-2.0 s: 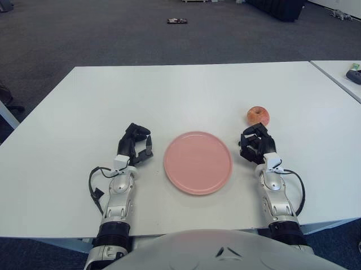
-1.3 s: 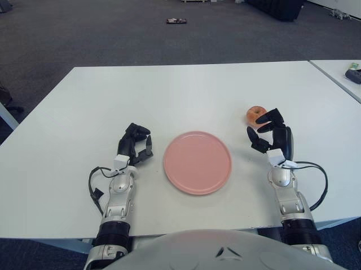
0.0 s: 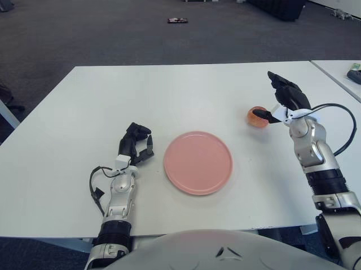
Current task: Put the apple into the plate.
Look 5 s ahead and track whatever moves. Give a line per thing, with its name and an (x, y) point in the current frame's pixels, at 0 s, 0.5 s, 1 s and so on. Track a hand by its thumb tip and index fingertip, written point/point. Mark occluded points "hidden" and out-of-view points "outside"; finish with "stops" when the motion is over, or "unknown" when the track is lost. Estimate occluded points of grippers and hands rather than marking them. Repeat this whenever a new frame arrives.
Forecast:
red apple: (258, 116) (258, 116) (258, 116) (257, 115) (254, 114) (254, 115) (255, 115) (255, 116) (255, 116) (255, 115) (251, 111)
right robot hand: (253, 111)/(269, 72) (254, 118)/(262, 82) (252, 125)/(255, 92) (249, 127)/(253, 97) (243, 124)/(246, 96) (245, 126)/(247, 103) (248, 125)/(250, 105) (249, 124)/(250, 106) (249, 125)/(250, 105) (248, 124)/(250, 104) (245, 121)/(247, 100)

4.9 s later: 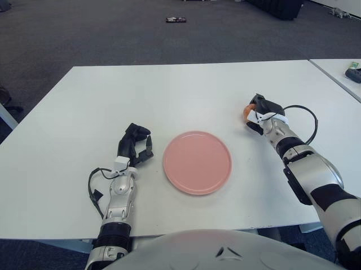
red apple: (254, 114) (242, 100) (231, 99) (216, 107) (205, 132) (204, 148) (206, 160) stops
right robot hand: (247, 123)/(250, 103) (236, 110)/(237, 88) (226, 112)/(223, 87) (214, 123)/(204, 95) (208, 149)/(188, 122) (212, 164)/(186, 142) (215, 173)/(189, 154) (215, 175)/(188, 155) (209, 177)/(180, 147) (204, 173)/(175, 131) (211, 155)/(186, 111)

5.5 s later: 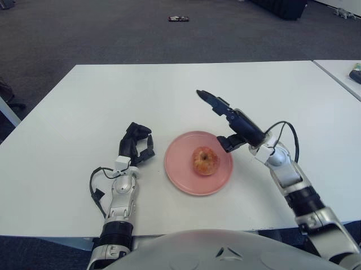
left robot hand: (150, 135)/(151, 132) (150, 135)/(151, 132) (150, 135)/(151, 132) (150, 135)/(151, 132) (151, 135)/(151, 132) (151, 134)/(151, 131) (152, 133)/(153, 130) (154, 130)/(154, 126) (154, 127)/(155, 124) stops
right robot hand: (218, 138)/(197, 91) (226, 130)/(214, 98) (235, 121)/(230, 105) (241, 116)/(243, 112) (238, 125)/(241, 121) (238, 128)/(241, 125) (239, 129)/(243, 126) (239, 130)/(243, 127) (238, 126)/(242, 124) stops

